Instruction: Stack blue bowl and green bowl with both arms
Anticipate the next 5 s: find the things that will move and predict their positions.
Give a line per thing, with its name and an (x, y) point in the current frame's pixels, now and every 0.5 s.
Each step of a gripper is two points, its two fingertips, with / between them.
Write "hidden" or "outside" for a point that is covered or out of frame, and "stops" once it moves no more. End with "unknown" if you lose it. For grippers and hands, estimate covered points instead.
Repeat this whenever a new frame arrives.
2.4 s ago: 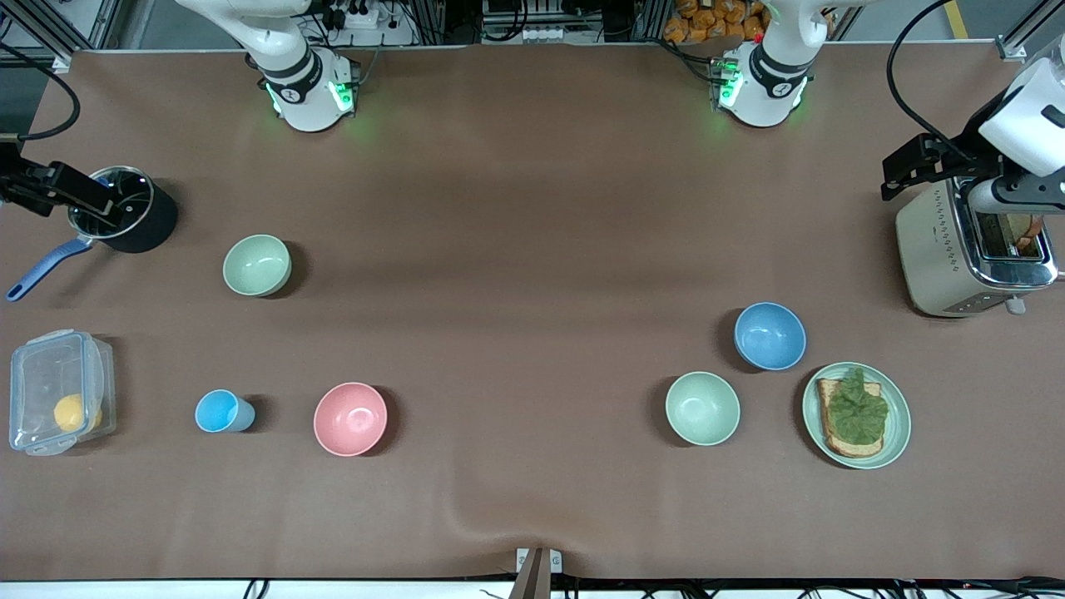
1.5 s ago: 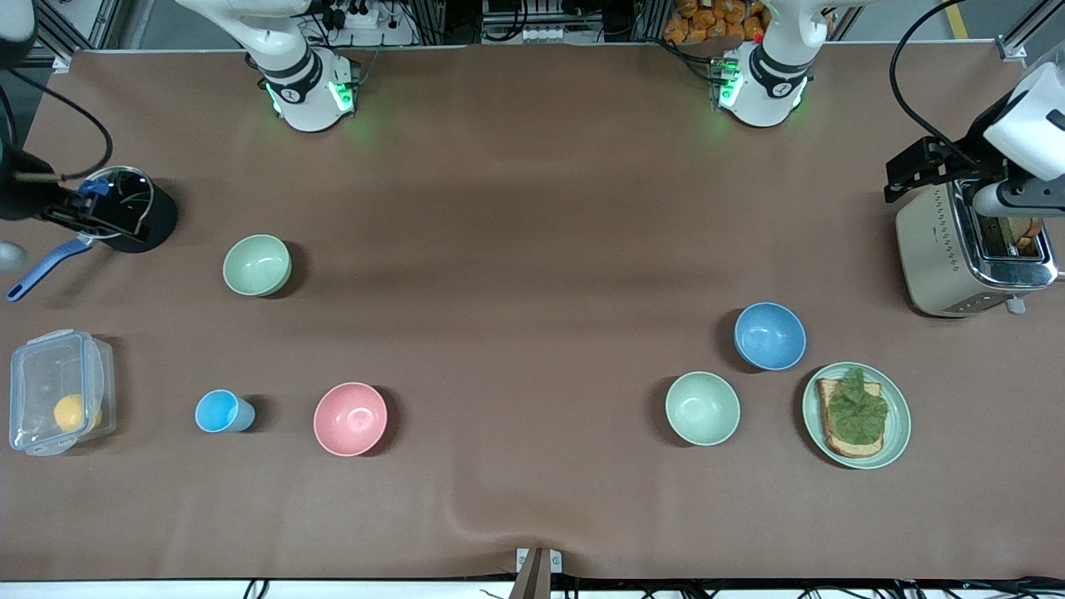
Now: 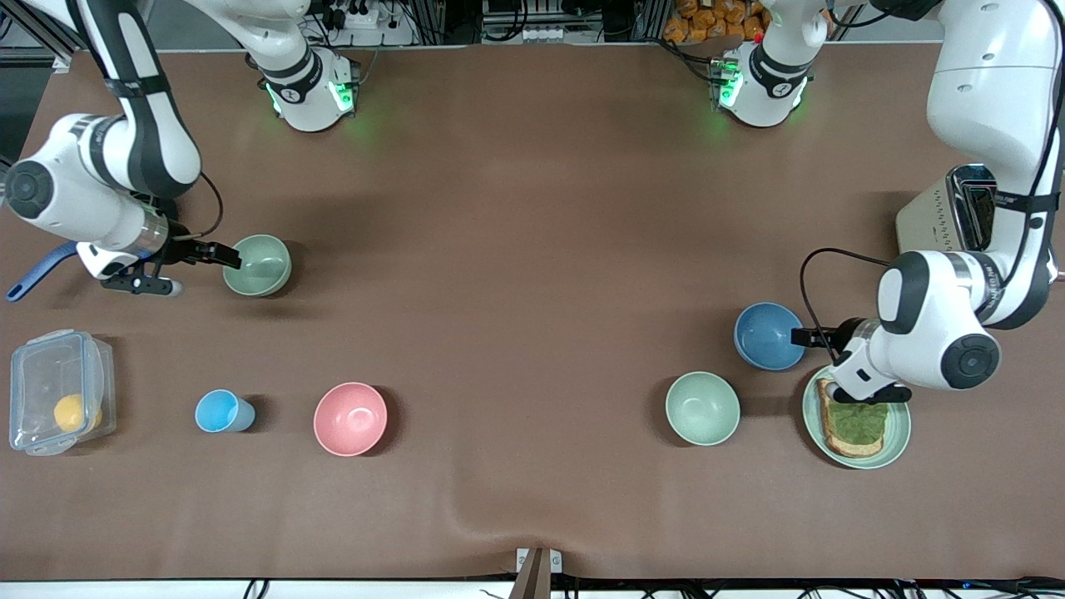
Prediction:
green bowl: (256, 266) (256, 266) (259, 268) (261, 269) (263, 268) (304, 270) (380, 274) (446, 276) (511, 271) (536, 272) (539, 273)
blue bowl: (769, 336) (769, 336) (770, 336) (772, 336) (771, 341) (756, 325) (708, 302) (679, 291) (652, 278) (639, 271) (629, 267)
robot's left gripper: (796, 334)/(842, 334) (784, 330)/(828, 327) (775, 339)/(818, 336) (785, 340)/(800, 339) (796, 345)/(799, 345) (788, 320)/(791, 320) (735, 296)/(738, 295) (706, 287)/(709, 287) (677, 274)/(681, 274) (666, 267)/(669, 267) (659, 263)/(662, 263)
robot's right gripper: (195, 261)/(237, 265) (208, 266)/(242, 270) (223, 268)/(233, 270) (228, 266)/(229, 267) (223, 260)/(224, 260) (272, 258)/(273, 258) (345, 258)/(346, 259) (419, 255)/(420, 256) (496, 249)/(497, 250) (512, 254)/(515, 257) (499, 248)/(520, 272)

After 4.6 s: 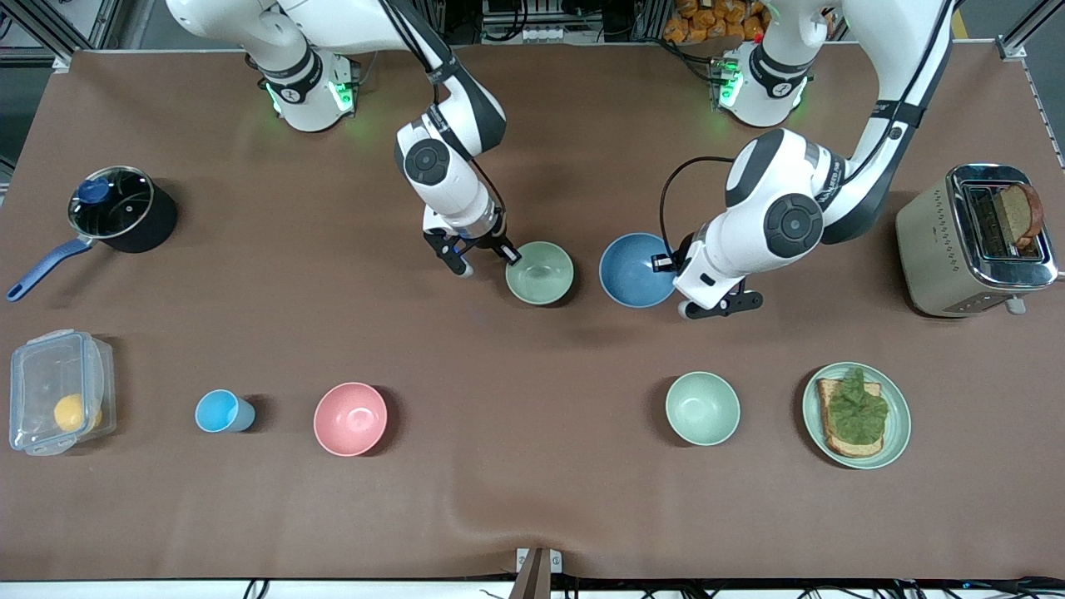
blue bowl: (637, 270) (622, 265) (583, 258) (545, 269) stops
robot's left gripper: (666, 267)/(669, 266) (651, 261)/(654, 260) (607, 251)/(610, 250) (572, 262)/(575, 261) (565, 272)/(568, 271) (556, 280)/(578, 274) (577, 289)/(623, 274) (697, 335)/(745, 311) (780, 311)/(837, 290) (838, 272)/(903, 258) (874, 240)/(941, 230)
robot's right gripper: (508, 254)/(517, 263) (491, 249)/(514, 281) (470, 268)/(485, 306) (479, 271)/(492, 308) (484, 271)/(496, 308) (485, 271)/(497, 308) (486, 270)/(498, 307) (475, 263)/(490, 301) (398, 244)/(419, 285) (350, 239)/(379, 277) (232, 242)/(270, 271)

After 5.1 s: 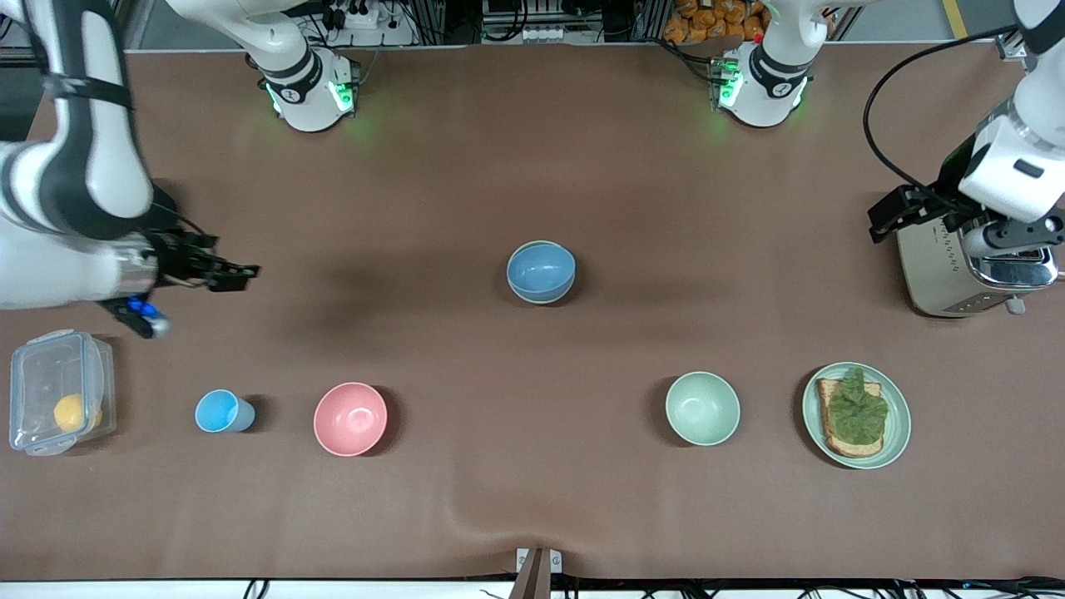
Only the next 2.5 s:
robot's left gripper: (875, 237)/(942, 227) (904, 207)/(976, 204) (906, 190)/(979, 187) (903, 184)/(977, 182) (910, 176)/(984, 173) (933, 174)/(1003, 169)
robot's right gripper: (216, 242)/(255, 269) (159, 229)/(209, 250) (99, 215)/(156, 232) (62, 210)/(125, 221) (67, 213)/(132, 220) (71, 210)/(135, 216)

